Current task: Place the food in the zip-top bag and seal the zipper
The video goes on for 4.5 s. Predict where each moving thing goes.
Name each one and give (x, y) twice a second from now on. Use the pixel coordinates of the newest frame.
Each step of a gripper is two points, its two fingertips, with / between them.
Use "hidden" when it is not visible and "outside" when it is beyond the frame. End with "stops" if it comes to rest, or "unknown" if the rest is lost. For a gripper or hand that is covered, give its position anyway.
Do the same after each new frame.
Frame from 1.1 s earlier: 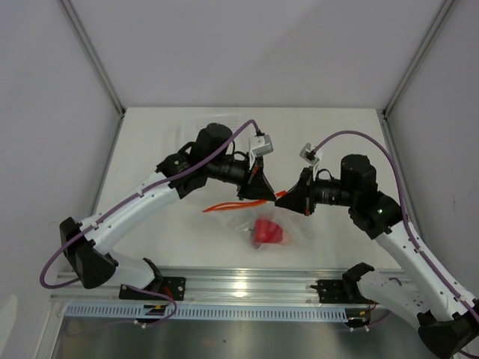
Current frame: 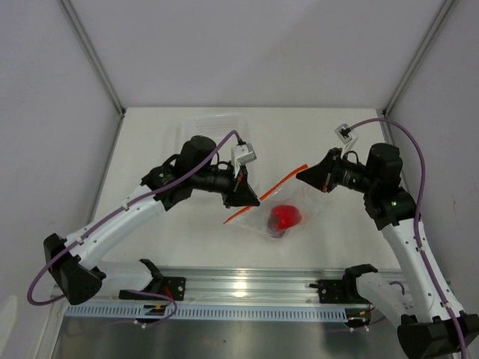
clear zip-top bag with orange zipper: (278, 205) (292, 194) (298, 195) (297, 201) (299, 200) (307, 194) (312, 184) (316, 178) stops
red bell pepper: (285, 217) (295, 208) (298, 209) (296, 216) (295, 212) (304, 205) (308, 196) (312, 189) (317, 185) (318, 183)
purple onion: (276, 227) (286, 219) (287, 221) (283, 227) (273, 216) (280, 208) (284, 202) (290, 195) (294, 190) (295, 187)
beige egg: hidden hidden hidden hidden hidden hidden (307, 205) (311, 203) (315, 201) (316, 199)
robot's left gripper: (259, 202)/(259, 202) (253, 207)/(253, 207) (253, 203)/(253, 203) (260, 203)/(260, 203) (280, 178)/(280, 178) (290, 171)/(290, 171) (293, 154)/(293, 154) (292, 141)/(302, 144) (280, 131)/(299, 138) (263, 163)/(280, 175)
robot's right gripper: (297, 174)/(297, 174) (317, 159)/(317, 159) (327, 158)/(327, 158) (324, 173)/(324, 173) (332, 179)/(332, 179) (342, 178)/(342, 178) (348, 167)/(348, 167) (349, 156)/(349, 156) (351, 156)/(351, 156) (350, 149)/(367, 164)

